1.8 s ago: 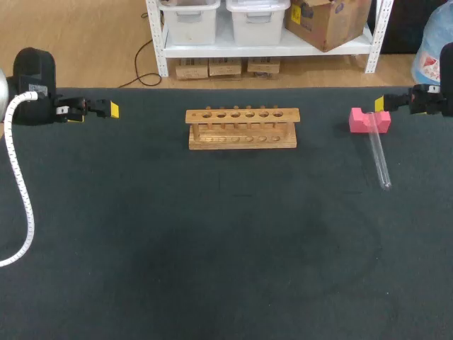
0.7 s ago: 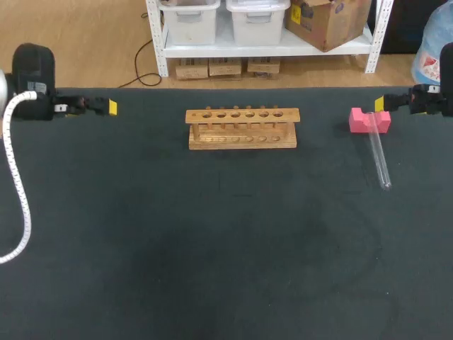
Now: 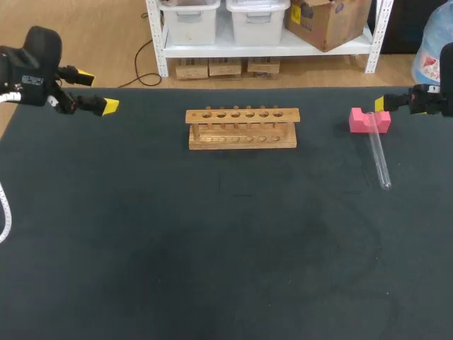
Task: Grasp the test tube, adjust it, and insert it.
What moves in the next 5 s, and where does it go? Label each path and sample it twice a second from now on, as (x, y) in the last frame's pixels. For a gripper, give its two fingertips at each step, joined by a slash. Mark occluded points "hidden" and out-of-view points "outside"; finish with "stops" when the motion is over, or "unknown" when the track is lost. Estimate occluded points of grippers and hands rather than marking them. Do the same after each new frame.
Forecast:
robot's left gripper: (94, 90)/(116, 112) (114, 93)/(119, 125) (127, 93)/(130, 122) (137, 98)/(140, 126) stops
robot's right gripper: (376, 114)/(408, 116) (376, 114)/(408, 116) (376, 114)/(408, 116) (376, 114)/(408, 116) (376, 114)/(408, 116) (376, 114)/(408, 116) (376, 114)/(408, 116) (377, 115)/(409, 114) (367, 120)/(402, 116) (361, 130)/(398, 122) (358, 132)/(399, 126)

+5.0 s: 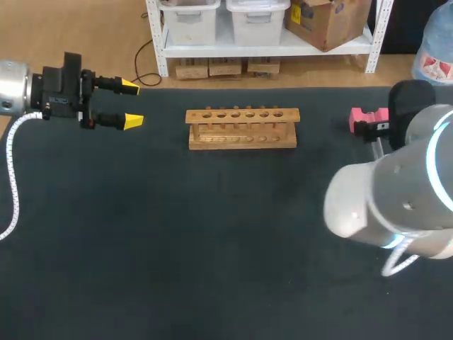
clear glass test tube: (378, 150) hidden hidden hidden (378, 150) (378, 150) (378, 150) (380, 150) (384, 147) (387, 143) (389, 143)
robot's right gripper: (358, 132)/(399, 126) (356, 139)/(398, 134) (355, 143)/(397, 139) (356, 146)/(398, 143) (358, 150)/(399, 146) (357, 153)/(395, 148) (363, 154)/(390, 151) (370, 155)/(385, 153) (374, 154)/(383, 153) (377, 147)/(386, 147) (378, 146)/(387, 145)

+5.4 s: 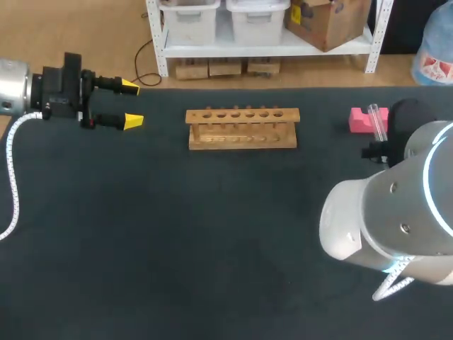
clear glass test tube: (384, 149) (389, 156) (341, 143) (297, 136) (281, 139) (275, 144) (275, 144) (275, 143) (275, 141) (276, 135) (286, 120)
robot's right gripper: (373, 152)/(383, 152) (378, 160)/(388, 160) (348, 147)/(358, 146) (292, 138)/(302, 138) (274, 143)/(284, 143) (270, 148)/(279, 148) (264, 154)/(273, 155) (267, 150)/(277, 150) (269, 152)/(277, 151) (270, 149)/(279, 149) (275, 131)/(284, 132)

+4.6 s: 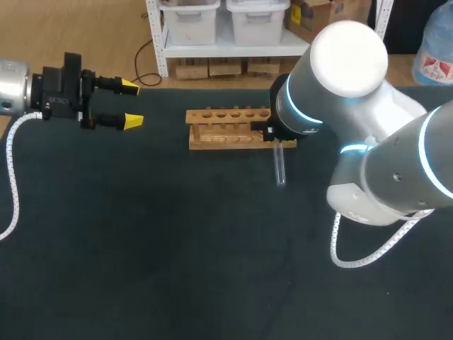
clear glass test tube: (277, 133) (288, 117) (293, 93) (296, 73) (288, 67) (280, 62) (273, 67) (270, 70) (271, 69) (270, 69) (267, 71)
robot's right gripper: (270, 147)/(279, 147) (279, 126)/(288, 126) (295, 96)/(304, 95) (286, 81)/(295, 81) (280, 69)/(290, 68) (271, 64)/(280, 64) (263, 66)/(271, 65) (263, 70)/(272, 68) (262, 72)/(271, 69) (260, 70)/(268, 67) (258, 75)/(267, 72)

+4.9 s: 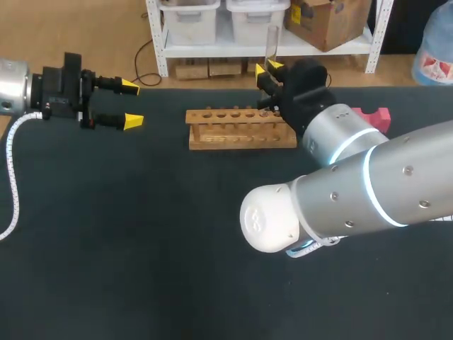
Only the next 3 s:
clear glass test tube: (268, 71) (266, 73) (266, 74) (267, 81) (266, 90) (266, 96) (266, 100)
robot's right gripper: (259, 75)/(267, 72) (256, 75)/(264, 72) (257, 79)/(265, 76) (256, 83)/(264, 80) (256, 94)/(264, 92) (256, 101)/(263, 99) (254, 104)/(267, 101)

